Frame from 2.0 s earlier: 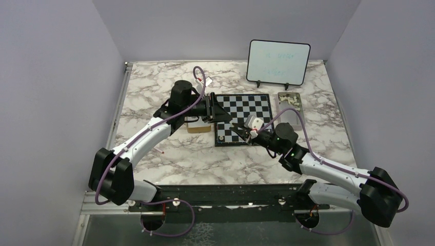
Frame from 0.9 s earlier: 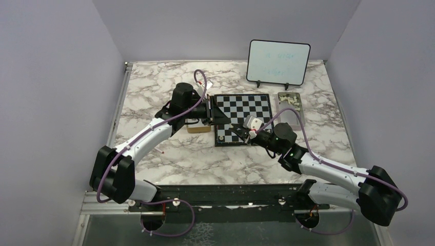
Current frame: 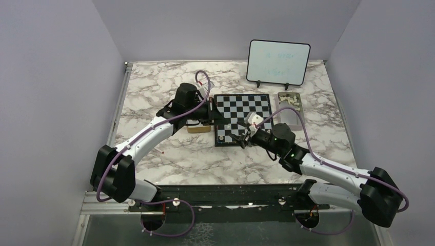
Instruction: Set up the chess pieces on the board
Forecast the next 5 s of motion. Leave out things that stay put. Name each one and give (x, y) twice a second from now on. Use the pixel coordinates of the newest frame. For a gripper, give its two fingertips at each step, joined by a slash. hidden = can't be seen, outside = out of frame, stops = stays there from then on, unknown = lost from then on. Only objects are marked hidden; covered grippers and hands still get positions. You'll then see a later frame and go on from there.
robot's left gripper: (227, 122)/(228, 122) (221, 119)/(221, 119) (222, 121)/(222, 121) (221, 125)/(221, 125) (221, 127)/(221, 127) (223, 129)/(223, 129) (223, 129)/(223, 129) (221, 129)/(223, 129) (221, 128)/(224, 128) (217, 118)/(230, 119) (205, 113)/(222, 118)
robot's right gripper: (229, 134)/(235, 123) (236, 139)/(249, 124) (241, 140)/(255, 125) (243, 140)/(257, 125) (243, 139)/(258, 125) (243, 139)/(258, 125) (243, 139)/(258, 125) (243, 139)/(258, 125) (243, 138)/(259, 125) (252, 125)/(271, 121) (275, 106)/(291, 107)

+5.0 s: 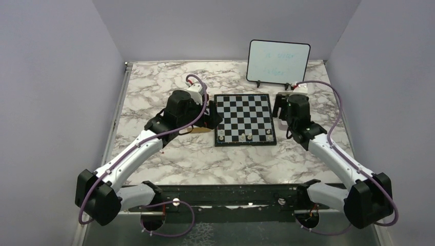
white chess piece: hidden hidden hidden hidden hidden hidden hidden (291, 100) (277, 99) (256, 101) (235, 104)
robot's left gripper: (205, 114)/(222, 119) (201, 123)/(217, 130) (197, 121)/(214, 128) (197, 121)/(214, 129) (197, 122)/(214, 129) (197, 122)/(214, 129) (197, 122)/(214, 130) (197, 122)/(213, 130) (201, 121)/(215, 126) (216, 111)/(227, 113) (227, 106)/(236, 108)
robot's right gripper: (276, 106)/(292, 107) (288, 100)/(296, 99) (293, 103)/(297, 100) (294, 105)/(297, 102) (294, 110)/(296, 106) (294, 110)/(296, 107) (294, 109)/(295, 107) (290, 97)/(290, 96) (267, 96)/(267, 96) (240, 105)/(241, 105) (235, 105)/(235, 105)

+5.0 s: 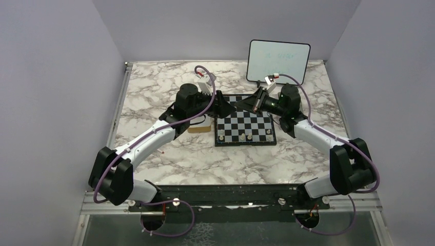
white chess piece: (235, 104) (235, 104) (235, 111) (236, 119) hidden hidden hidden hidden hidden hidden hidden
robot's left gripper: (227, 106)/(236, 108) (234, 108)/(237, 109) (235, 114)/(236, 115) (235, 121)/(236, 123) (235, 125)/(236, 126) (224, 119)/(234, 130) (208, 118)/(222, 128) (196, 124)/(212, 134) stops
robot's right gripper: (235, 105)/(235, 105) (234, 105)/(234, 105) (234, 111)/(234, 111) (235, 119)/(235, 119) (236, 123)/(236, 123) (243, 119)/(243, 119) (251, 121)/(252, 121) (246, 130)/(247, 130) stops

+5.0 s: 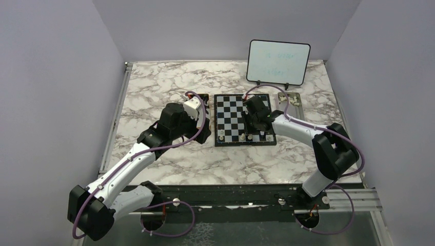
robot's right gripper: (245, 130)/(249, 129) (247, 124)/(252, 123) (254, 132)/(258, 131) (254, 136)/(258, 135) (253, 135)/(257, 134) (253, 135)/(257, 135) (252, 136)/(256, 135) (256, 120)/(260, 119) (290, 100)/(293, 100) stops

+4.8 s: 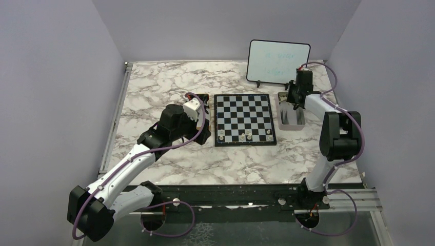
robot's left gripper: (194, 123)/(211, 133) (194, 124)/(211, 133) (195, 123)/(211, 133) (193, 121)/(209, 130) (191, 121)/(207, 129) (191, 121)/(207, 129) (192, 121)/(207, 129) (208, 126)/(216, 128) (237, 133)/(238, 134) (239, 133)/(240, 133) (241, 134)/(242, 135)
robot's right gripper: (289, 98)/(292, 99) (289, 98)/(292, 99) (287, 94)/(291, 95) (253, 127)/(256, 126) (249, 135)/(254, 133) (248, 137)/(253, 136) (248, 136)/(252, 135) (250, 133)/(252, 132) (258, 127)/(260, 127) (262, 126)/(264, 126) (264, 125)/(265, 125)

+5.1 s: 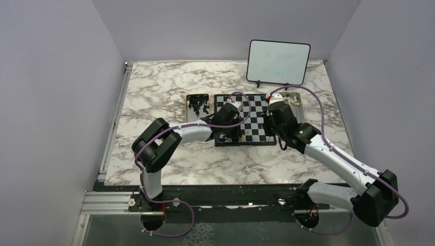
robot's left gripper: (241, 135)/(242, 135) (239, 135)/(240, 135) (239, 137)/(240, 137) (242, 139)/(243, 139) (245, 138)/(246, 139) (246, 138)/(247, 139) (245, 138)/(247, 139) (209, 110)/(221, 110) (186, 113)/(205, 119) (181, 116)/(200, 122) (181, 116)/(200, 122)
robot's right gripper: (264, 125)/(266, 125) (264, 125)/(266, 125) (264, 126)/(266, 126) (264, 127)/(266, 126) (264, 127)/(266, 126) (264, 127)/(266, 127) (262, 127)/(263, 127) (247, 131)/(248, 130) (241, 137)/(242, 136) stops

